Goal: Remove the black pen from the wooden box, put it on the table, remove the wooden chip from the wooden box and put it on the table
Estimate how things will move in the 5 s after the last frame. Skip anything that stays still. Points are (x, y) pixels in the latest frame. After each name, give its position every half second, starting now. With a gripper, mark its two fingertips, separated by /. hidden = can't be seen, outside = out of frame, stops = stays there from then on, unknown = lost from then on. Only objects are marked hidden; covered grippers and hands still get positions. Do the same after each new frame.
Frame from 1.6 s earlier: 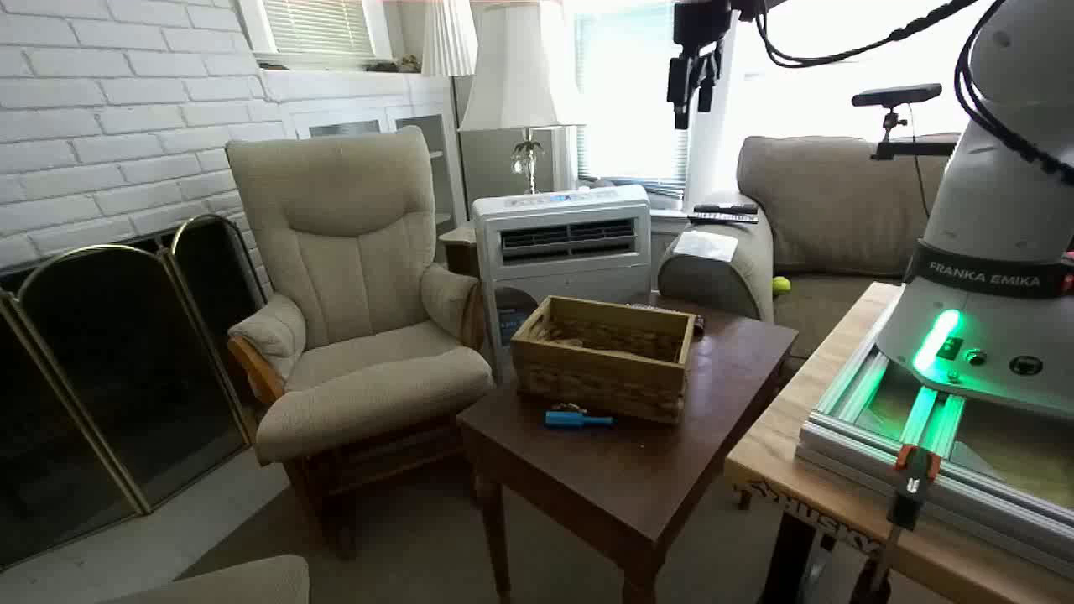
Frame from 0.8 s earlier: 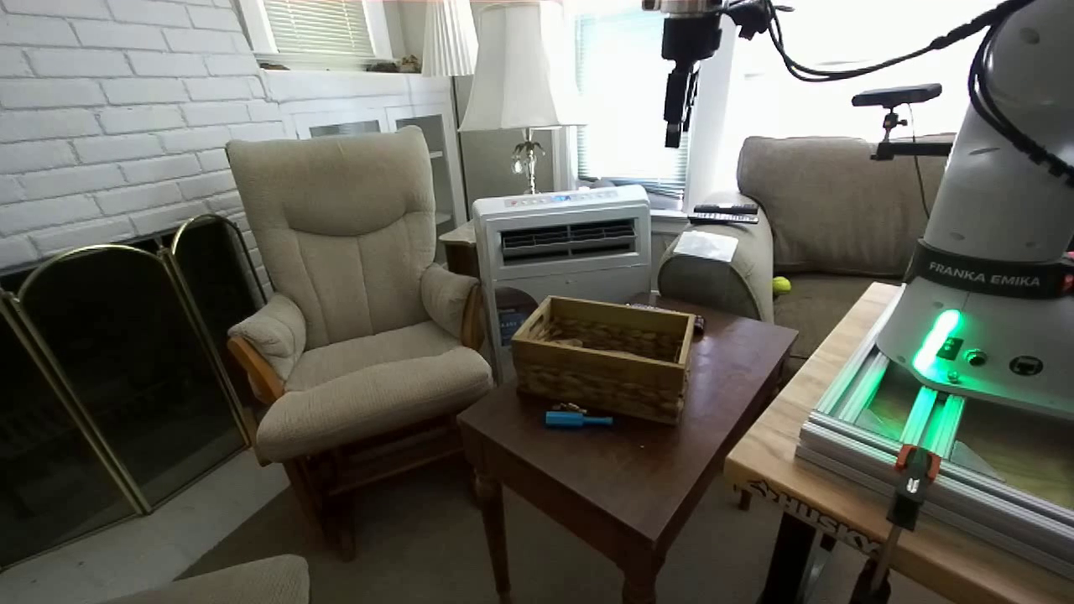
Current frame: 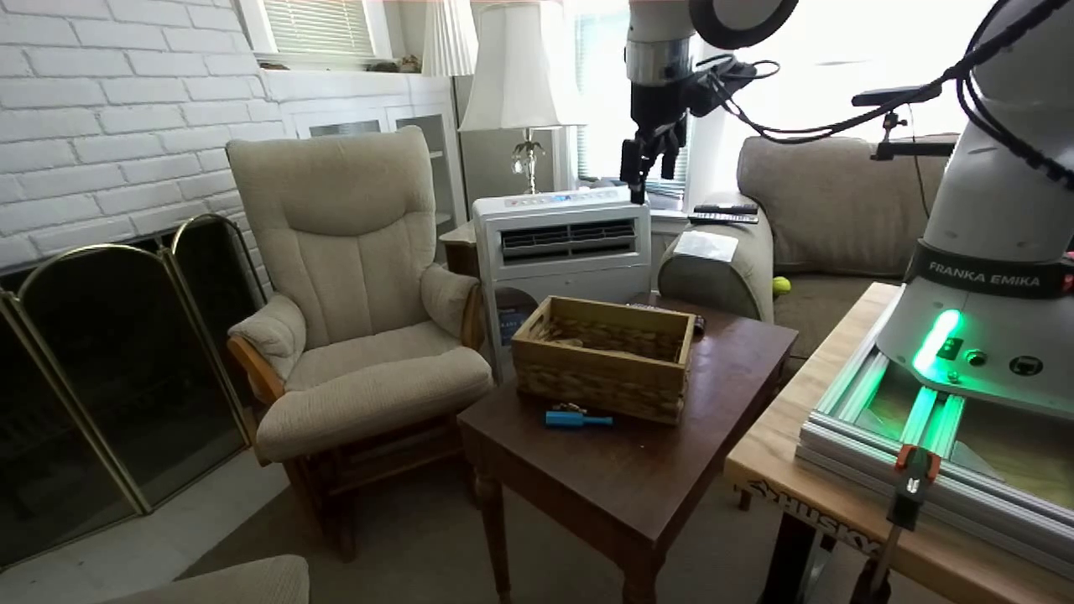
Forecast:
gripper: (664, 178)/(637, 201) (676, 199)/(652, 225) (669, 216)/(642, 234) (644, 250)/(616, 265) (644, 273)/(606, 286) (646, 284)/(607, 300) (638, 292)/(597, 306) (632, 319)/(593, 336) (624, 335)/(585, 351) (612, 337)/(572, 351) (614, 346)/(575, 361)

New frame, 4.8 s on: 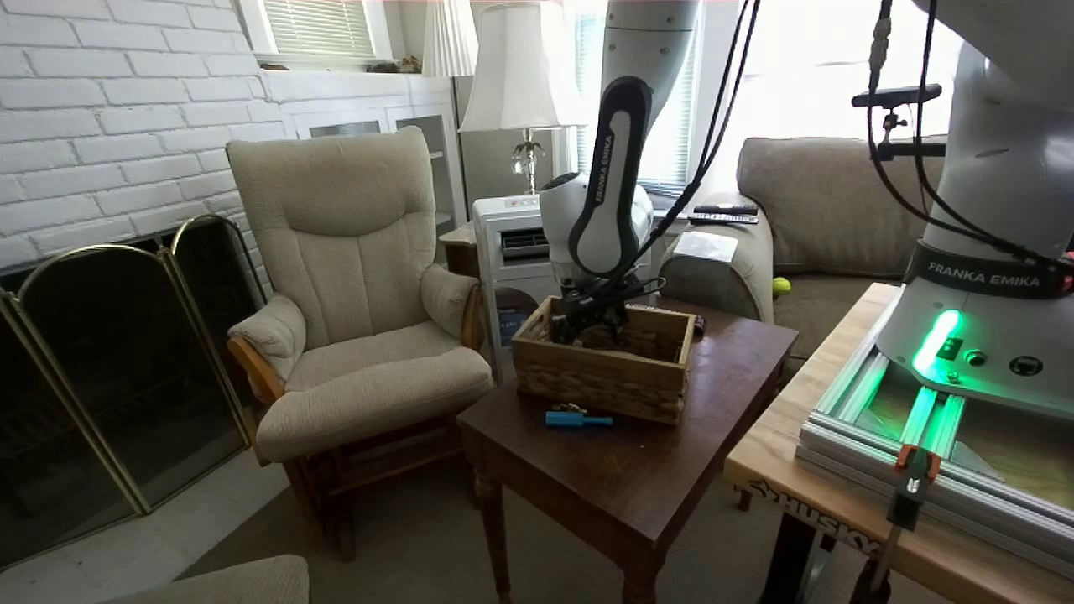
black pen: hidden hidden hidden hidden (605, 342) (616, 323) (611, 325) (605, 330) (604, 342) (599, 364) (589, 401)
gripper: (613, 343)/(574, 358) (610, 351)/(577, 365) (595, 358)/(582, 363) (593, 357)/(586, 360) (600, 339)/(593, 341) (611, 313)/(605, 316) (609, 312)/(603, 316) (602, 324)/(596, 328) (594, 326)/(588, 330) (586, 360)/(581, 365) (575, 392)/(571, 397)

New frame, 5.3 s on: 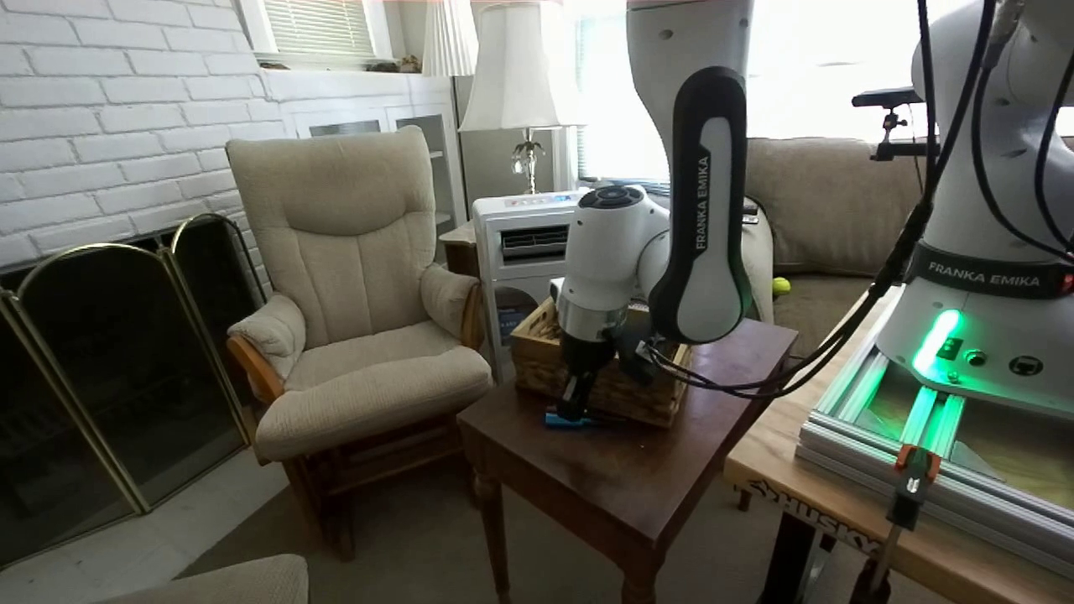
black pen: (582, 423) (577, 433) (571, 447) (565, 466) hidden hidden hidden hidden hidden hidden hidden
gripper: (576, 414)/(572, 420) (570, 421)/(567, 426) (572, 419)/(565, 433) (578, 402)/(560, 433) (581, 346)/(554, 373) (599, 306)/(562, 324) (613, 311)/(572, 327) (612, 333)/(569, 344) (607, 345)/(564, 351) (607, 365)/(564, 370) (592, 375)/(566, 377)

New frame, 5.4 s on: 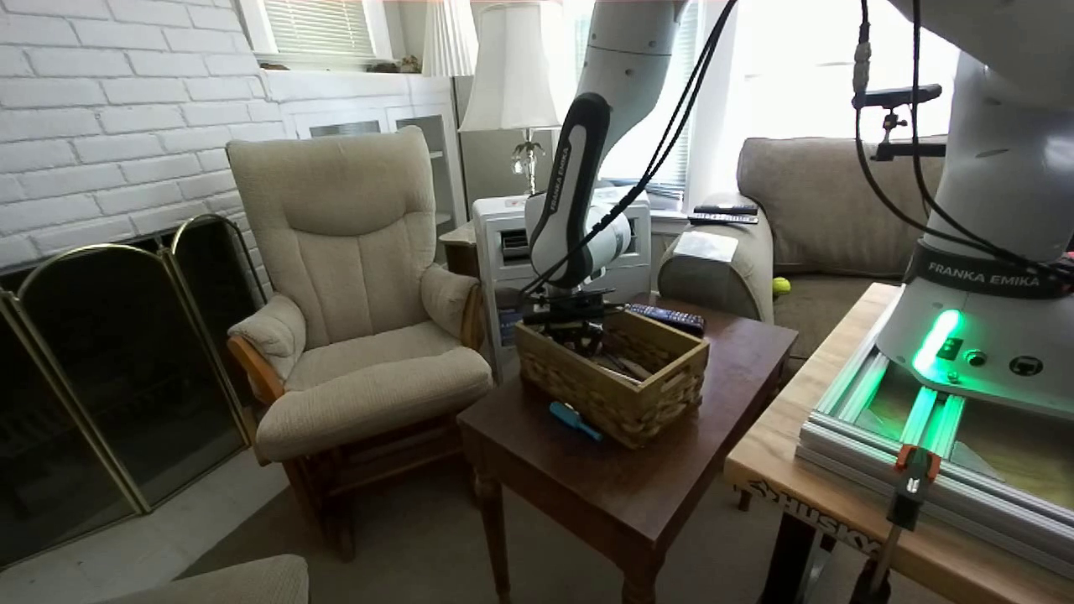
gripper: (582, 373)/(568, 374) (582, 375)/(574, 376) (607, 370)/(576, 375) (614, 364)/(571, 367) (612, 374)/(571, 373) (606, 378)/(565, 372) (610, 383)/(571, 376) (609, 387)/(574, 381) (599, 387)/(583, 384) (600, 386)/(584, 383) (616, 386)/(578, 380)

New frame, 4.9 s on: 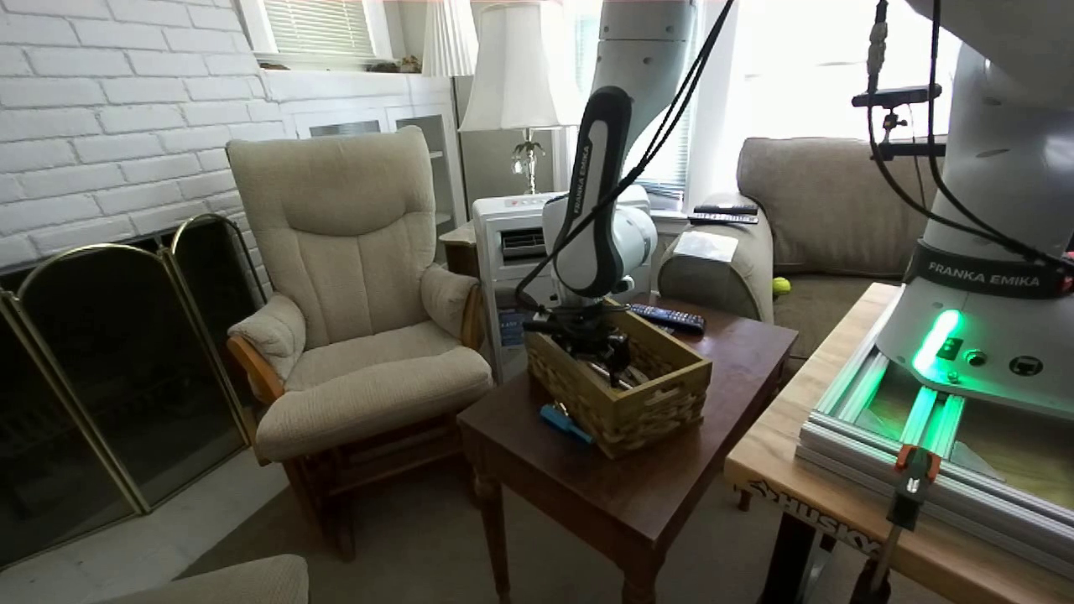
small wooden chip: hidden hidden hidden (599, 372) (599, 353) (606, 313) (622, 269) (628, 253) (622, 269) (618, 279) (618, 289)
gripper: (614, 386)/(579, 381) (618, 389)/(579, 384) (610, 393)/(593, 391) (608, 391)/(597, 390) (606, 364)/(594, 363) (611, 317)/(599, 319) (624, 271)/(614, 275) (628, 250)/(621, 255) (617, 269)/(614, 273) (612, 282)/(611, 286) (612, 290)/(612, 294)

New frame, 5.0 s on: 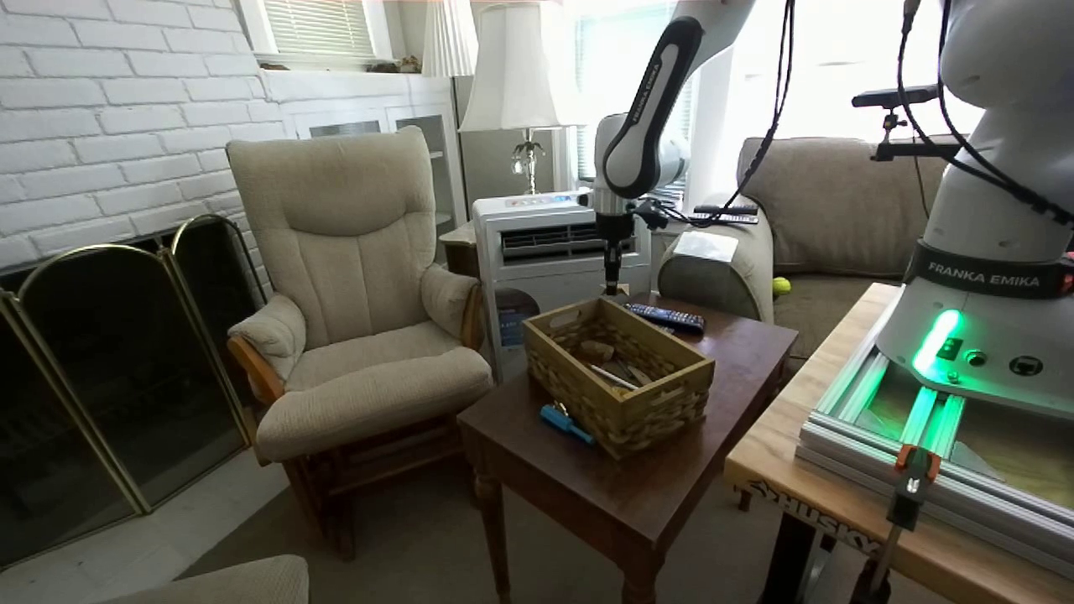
gripper: (612, 290)/(612, 294) (615, 296)/(615, 300) (619, 305)/(619, 309) (621, 315)/(621, 319) (621, 318)/(621, 322) (623, 322)/(623, 326) (621, 321)/(621, 325) (616, 321)/(616, 325) (617, 321)/(617, 326) (618, 318)/(618, 323) (618, 310)/(617, 324)

